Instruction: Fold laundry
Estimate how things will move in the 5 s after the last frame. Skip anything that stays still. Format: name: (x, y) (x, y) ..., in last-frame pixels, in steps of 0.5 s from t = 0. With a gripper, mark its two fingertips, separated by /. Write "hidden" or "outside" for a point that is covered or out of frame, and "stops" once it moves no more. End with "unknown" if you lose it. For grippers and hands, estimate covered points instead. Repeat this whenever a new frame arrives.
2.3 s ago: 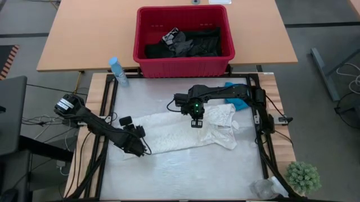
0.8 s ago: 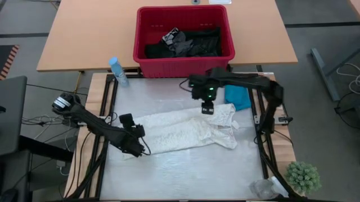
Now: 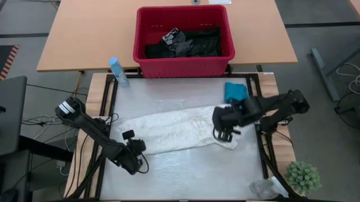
robot's left gripper: (142, 144)/(142, 146) (137, 143)/(137, 143) (136, 143)/(136, 143) (136, 143)/(136, 143) (136, 143)/(136, 143) (136, 143)/(136, 143) (136, 143)/(136, 143) (136, 142)/(136, 143) (135, 141)/(135, 142) (135, 141)/(135, 141) (136, 144)/(136, 144)
robot's right gripper: (220, 126)/(223, 118) (230, 146)/(234, 139) (232, 149)/(237, 143) (228, 147)/(233, 142) (225, 143)/(230, 139) (227, 142)/(227, 141) (231, 133)/(231, 132) (232, 126)/(232, 126) (228, 125)/(229, 125) (231, 126)/(234, 123) (231, 128)/(235, 124)

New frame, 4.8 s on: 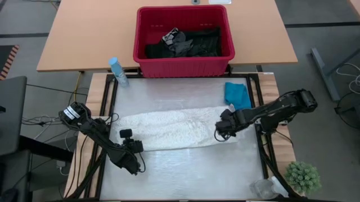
robot's left gripper: (134, 141)/(134, 141) (143, 145)/(143, 145) (162, 140)/(162, 140) (157, 139)/(157, 139) (156, 139)/(156, 139) (158, 140)/(158, 141) (157, 139)/(158, 141) (156, 139)/(157, 140) (156, 139)/(157, 141) stops
robot's right gripper: (230, 127)/(235, 123) (226, 135)/(230, 131) (229, 137)/(229, 137) (230, 142)/(231, 142) (231, 145)/(232, 144) (209, 151)/(209, 146) (203, 148)/(202, 142) (204, 141)/(204, 141) (211, 129)/(211, 128) (217, 138)/(217, 137) (215, 137)/(215, 136)

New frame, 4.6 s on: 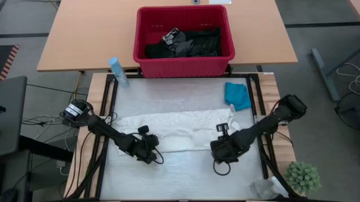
robot's left gripper: (154, 140)/(155, 142) (154, 142)/(154, 144) (156, 144)/(156, 146) (172, 136)/(173, 138) (187, 140)/(186, 145) (189, 136)/(187, 142) (189, 132)/(187, 136) (186, 130)/(185, 132) stops
robot's right gripper: (220, 140)/(220, 140) (216, 136)/(216, 136) (212, 140)/(212, 140) (212, 140)/(212, 139) (211, 139)/(211, 138) (210, 139)/(210, 138) (210, 138)/(210, 138) (215, 143)/(216, 141) (220, 145)/(221, 139) (222, 140)/(226, 135) (219, 137)/(225, 136)

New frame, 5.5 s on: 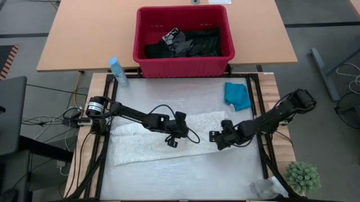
robot's left gripper: (186, 129)/(185, 131) (186, 130)/(185, 132) (186, 130)/(185, 132) (186, 130)/(185, 132) (186, 128)/(185, 130) (186, 127)/(185, 128) (186, 125)/(186, 127) (184, 123)/(182, 129) (185, 121)/(183, 128) (193, 125)/(189, 133) (193, 138)/(188, 142)
robot's right gripper: (213, 138)/(219, 139) (211, 136)/(215, 136) (213, 130)/(214, 130) (216, 123)/(217, 123) (216, 121)/(219, 121) (215, 125)/(222, 125) (214, 125)/(219, 125) (212, 127)/(218, 127) (211, 130)/(217, 129) stops

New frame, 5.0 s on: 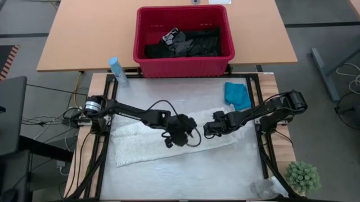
robot's left gripper: (193, 137)/(188, 141) (194, 135)/(190, 138) (193, 138)/(190, 141) (190, 138)/(189, 138) (190, 137)/(186, 140) (194, 135)/(189, 139) (193, 135)/(189, 139) (192, 134)/(190, 136) (193, 135)/(193, 135) (190, 140)/(190, 141) (191, 144)/(190, 145)

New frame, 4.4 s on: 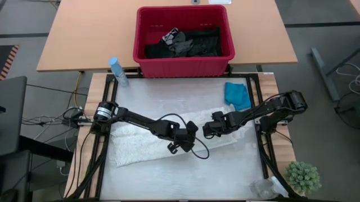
robot's left gripper: (190, 140)/(190, 140) (190, 143)/(190, 144) (192, 139)/(188, 143) (193, 115)/(191, 121) (177, 106)/(176, 109) (145, 84)/(145, 84) (143, 93)/(143, 93) (152, 102)/(152, 102) (151, 108)/(151, 108) stops
robot's right gripper: (211, 131)/(217, 130) (211, 132)/(217, 131) (212, 132)/(217, 131) (210, 130)/(216, 129) (208, 121)/(213, 119) (198, 130)/(200, 128) (200, 137)/(202, 135) (197, 134)/(199, 132) (186, 131)/(188, 128) (182, 136)/(183, 133) (181, 127)/(183, 124)

